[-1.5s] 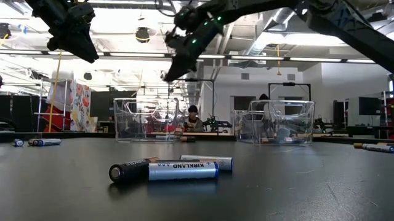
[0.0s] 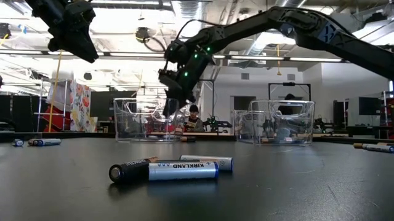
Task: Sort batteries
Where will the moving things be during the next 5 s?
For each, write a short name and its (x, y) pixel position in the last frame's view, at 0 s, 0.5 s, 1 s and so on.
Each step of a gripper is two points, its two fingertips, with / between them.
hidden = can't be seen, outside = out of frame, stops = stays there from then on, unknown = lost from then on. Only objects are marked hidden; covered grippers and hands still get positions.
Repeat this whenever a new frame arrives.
clear plastic bin: (148, 120) (148, 120) (148, 120) (148, 120) (148, 120) (148, 120) (148, 120) (148, 120) (147, 120) (143, 120) (138, 120)
silver and blue battery: (150, 138) (141, 138) (132, 138) (124, 138) (124, 138) (124, 138) (124, 138) (124, 138) (123, 138) (118, 138) (113, 138)
robot's left gripper: (94, 62)/(98, 58) (95, 61)/(97, 59) (89, 65)/(90, 63) (125, 75)/(126, 74) (182, 72)/(184, 71) (193, 90)/(197, 90) (199, 111)/(201, 112) (200, 121)/(201, 123) (198, 129)/(197, 129) (185, 139)/(182, 140) (176, 145)/(174, 146)
robot's right gripper: (163, 115)/(166, 116) (180, 90)/(185, 94) (189, 82)/(196, 84) (228, 68)/(234, 72) (246, 78)/(251, 82) (248, 79)/(252, 83) (248, 79)/(253, 83) (245, 79)/(252, 83) (241, 77)/(248, 81) (239, 75)/(245, 80) (234, 71)/(241, 77)

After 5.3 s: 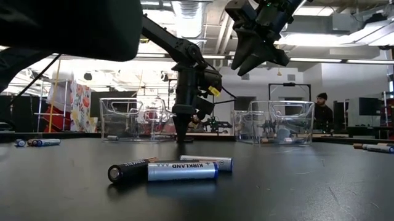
clear plastic bin: (275, 123) (275, 123) (275, 123) (275, 123) (275, 123) (275, 123) (275, 123) (275, 123) (272, 123) (258, 121) (240, 121)
black and copper battery: (185, 139) (185, 139) (183, 138) (186, 113) (189, 95) (211, 82) (215, 80) (214, 81) (212, 82) (209, 83) (210, 86)
black and copper battery: (270, 141) (270, 141) (270, 141) (270, 141) (270, 141) (270, 141) (270, 141) (270, 141) (267, 141) (253, 141) (237, 141)
black and copper battery: (294, 140) (294, 140) (294, 140) (294, 140) (294, 140) (294, 140) (294, 140) (294, 140) (291, 140) (276, 140) (261, 140)
robot's left gripper: (177, 145)/(176, 146) (178, 145)/(177, 146) (178, 139)/(177, 140) (181, 118)/(181, 117) (182, 96)/(182, 96) (213, 82)/(214, 82) (213, 83)/(213, 82) (212, 84)/(212, 83) (209, 86)/(209, 85) (206, 85)/(206, 84) (213, 83)/(213, 83)
robot's right gripper: (232, 69)/(239, 75) (234, 69)/(240, 75) (234, 70)/(240, 75) (234, 70)/(240, 75) (231, 68)/(238, 74) (237, 74)/(244, 79) (263, 81)/(270, 83) (290, 101)/(297, 101) (298, 124)/(305, 123) (277, 130)/(278, 130) (255, 128)/(255, 128)

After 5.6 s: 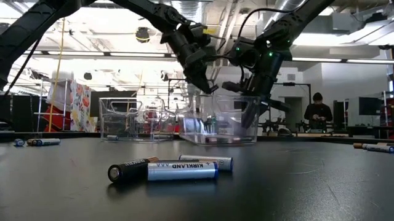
clear plastic bin: (137, 120) (137, 120) (137, 120) (137, 120) (137, 120) (137, 120) (137, 120) (137, 120) (144, 120) (149, 120) (149, 120)
silver and blue battery: (113, 138) (113, 138) (113, 138) (113, 138) (113, 138) (113, 138) (113, 138) (113, 138) (121, 138) (127, 138) (128, 138)
black and copper battery: (211, 90) (204, 107) (206, 125) (207, 139) (207, 139) (207, 139) (207, 139) (206, 139) (202, 139) stops
black and copper battery: (217, 141) (218, 141) (218, 141) (218, 141) (218, 141) (218, 141) (218, 141) (215, 141) (212, 140) (210, 140) (208, 140)
black and copper battery: (242, 139) (240, 141) (240, 141) (240, 141) (240, 141) (240, 141) (240, 141) (237, 140) (232, 140) stops
robot's left gripper: (209, 94)/(209, 93) (203, 109)/(203, 108) (208, 111)/(208, 111) (203, 110)/(204, 108) (180, 74)/(182, 71) (141, 70)/(144, 66) (127, 73)/(130, 71) (95, 99)/(101, 99) (109, 117)/(111, 117) (118, 117)/(119, 116) (126, 110)/(126, 110)
robot's right gripper: (241, 127)/(244, 128) (237, 116)/(248, 121) (244, 74)/(255, 83) (256, 74)/(268, 81) (293, 82)/(306, 84) (289, 89)/(290, 91) (250, 129)/(250, 129) (224, 124)/(224, 124) (217, 119)/(217, 119) (214, 113)/(215, 113) (214, 111)/(214, 111)

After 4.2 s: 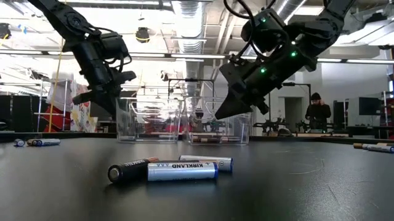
robot's left gripper: (118, 117)/(119, 117) (116, 116)/(117, 116) (129, 107)/(129, 107) (129, 104)/(130, 104) (128, 118)/(128, 118) (138, 120)/(138, 120) (127, 94)/(128, 94) (132, 69)/(132, 69) (120, 64)/(120, 64) (115, 63)/(115, 63) (132, 48)/(132, 48)
robot's right gripper: (216, 117)/(216, 117) (214, 113)/(214, 113) (220, 107)/(220, 107) (227, 89)/(228, 89) (233, 84)/(234, 84) (236, 87)/(236, 87) (263, 99)/(264, 99) (272, 84)/(273, 85) (268, 70)/(268, 71) (324, 91)/(326, 92) (356, 124)/(357, 124)

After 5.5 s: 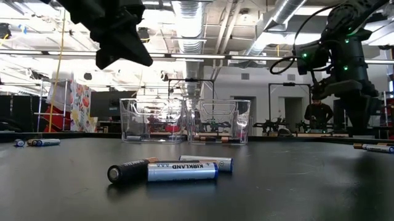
black and copper battery: (365, 146) (365, 146) (365, 146) (361, 143) (352, 136) (343, 129) (317, 99) (256, 76) (219, 104) (214, 130) (214, 137)
robot's left gripper: (151, 63)/(151, 63) (155, 56)/(155, 56) (154, 57)/(154, 57) (152, 57)/(152, 57) (151, 59)/(151, 59) (149, 66)/(149, 66) (148, 77)/(148, 77) (143, 57)/(143, 57) (125, 51)/(125, 51) (120, 53)/(120, 53) (119, 53)/(119, 53)
robot's right gripper: (361, 131)/(365, 131) (362, 131)/(366, 131) (373, 146)/(377, 144) (375, 157)/(378, 155) (362, 151)/(363, 151) (347, 136)/(348, 136) (326, 104)/(327, 104) (251, 68)/(253, 69) (209, 103)/(210, 104) (215, 137)/(216, 137) (211, 135)/(217, 136)

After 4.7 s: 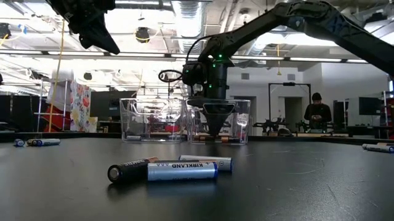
black and copper battery: (388, 145) (388, 145) (388, 145) (388, 145) (388, 145) (388, 145) (388, 145) (388, 145) (388, 145) (388, 129) (318, 81)
robot's right gripper: (213, 136)/(215, 136) (213, 135)/(219, 136) (213, 100)/(219, 102) (247, 63)/(252, 65) (319, 81)/(328, 83) (389, 121)/outside outside outside outside outside (338, 88)/(341, 88)

